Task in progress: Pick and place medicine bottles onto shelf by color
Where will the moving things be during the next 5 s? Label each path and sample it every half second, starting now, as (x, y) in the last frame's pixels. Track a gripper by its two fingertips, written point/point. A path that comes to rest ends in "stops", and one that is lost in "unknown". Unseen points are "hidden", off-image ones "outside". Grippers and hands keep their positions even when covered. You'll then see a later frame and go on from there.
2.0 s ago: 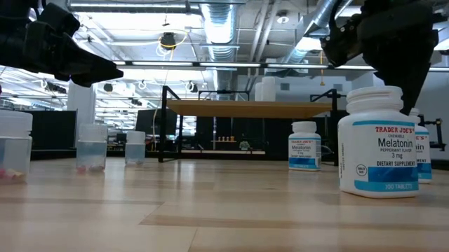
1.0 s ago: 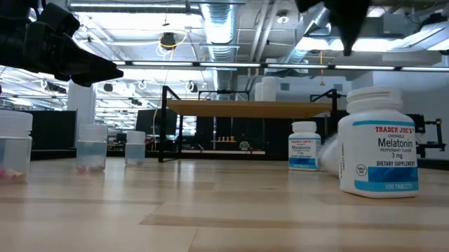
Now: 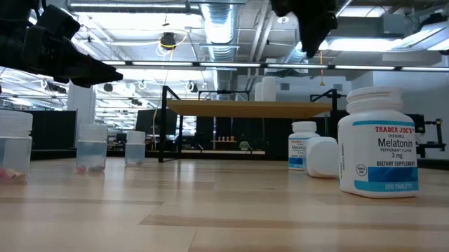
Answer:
robot's right gripper: (306, 53)/(312, 58) (313, 96)/(325, 96) (322, 100)/(329, 101) (318, 53)/(331, 51) (330, 74)/(345, 78) (269, 93)/(291, 100) (286, 101)/(310, 105) (293, 108)/(316, 112) (292, 131)/(312, 130) (295, 131)/(313, 131) (298, 133)/(313, 134)

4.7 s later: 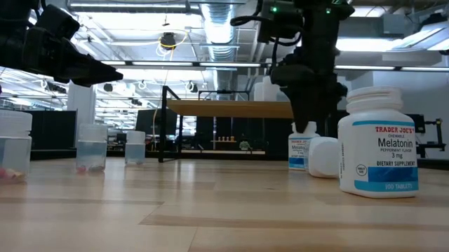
white melatonin bottle with blue label: (304, 147) (304, 147) (305, 122) (307, 90) (305, 75) (298, 86) (292, 94) stops
robot's right gripper: (300, 133)/(316, 134) (297, 133)/(312, 134) (301, 125)/(309, 126) (306, 55)/(313, 59) (303, 72)/(307, 72) (295, 88)/(298, 89) (291, 87)/(293, 87) (290, 82)/(292, 81) (291, 46)/(296, 50) (308, 1)/(306, 17) outside/(343, 6)

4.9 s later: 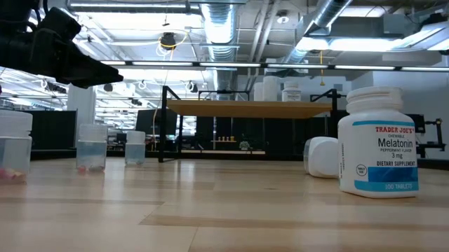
white melatonin bottle with blue label: (378, 143) (378, 143) (378, 143) (378, 143) (378, 143) (378, 143) (378, 143) (377, 143) (374, 143) (366, 143) (347, 141)
robot's right gripper: outside/(340, 3) outside/(344, 27) (361, 35)/(347, 61) (341, 5)/(324, 41) (356, 2)/(339, 46) (348, 6)/(335, 48) (347, 28)/(337, 59) (382, 57)/(345, 78) (387, 102)/(350, 110) (380, 118)/(345, 123) (348, 113)/(331, 118)

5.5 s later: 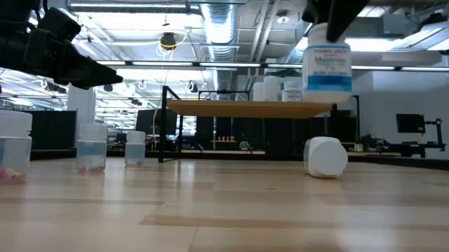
white melatonin bottle with blue label: (327, 64) (305, 57) (297, 79) (297, 88) stops
robot's right gripper: (330, 43)/(320, 54) (305, 43)/(304, 47) (298, 72)/(298, 72) (296, 80)/(296, 80) (294, 80)/(293, 79) (284, 65)/(284, 65) (278, 52)/(281, 57) (280, 77)/(289, 80) (276, 84)/(281, 85) (273, 98)/(276, 99) (301, 51)/(302, 55)

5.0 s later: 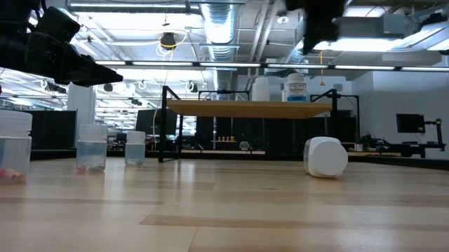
robot's left gripper: (122, 79)/(115, 76) (123, 57)/(113, 44) (164, 51)/(154, 40) (198, 53)/(191, 40) (201, 55)/(194, 42) (216, 97)/(210, 89) (259, 118)/(257, 114) (257, 123)/(255, 119) (254, 126)/(253, 123) (251, 128)/(250, 126) (250, 126)/(250, 125)
robot's right gripper: (301, 51)/(302, 55) (365, 52)/(368, 55) (359, 76)/(363, 78) (370, 70)/(373, 73) (368, 68)/(371, 71) (370, 71)/(373, 74) (342, 118)/(346, 119) (319, 137)/(324, 136) (321, 138)/(326, 139) (314, 120)/(318, 123) (345, 144)/(350, 145)

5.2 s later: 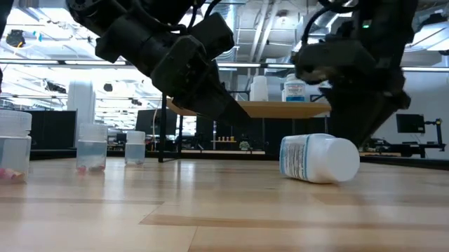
white melatonin bottle with blue label: (319, 159) (271, 158) (274, 158) (280, 158) (279, 158) (279, 158) (279, 158) (279, 158) (278, 158) (275, 152) (271, 147)
robot's left gripper: (250, 126)/(250, 125) (244, 133)/(243, 134) (240, 138)/(238, 140) (240, 134)/(241, 138) (230, 140)/(231, 148) (200, 103)/(199, 109) (153, 77)/(151, 84) (139, 51)/(139, 54) stops
robot's right gripper: (338, 157)/(343, 158) (293, 147)/(299, 150) (286, 143)/(292, 146) (270, 123)/(276, 126) (262, 123)/(267, 125) (253, 120)/(258, 124) (255, 121)/(260, 125) (255, 128)/(260, 131) (254, 126)/(258, 130) (251, 147)/(256, 150) (250, 88)/(254, 93)

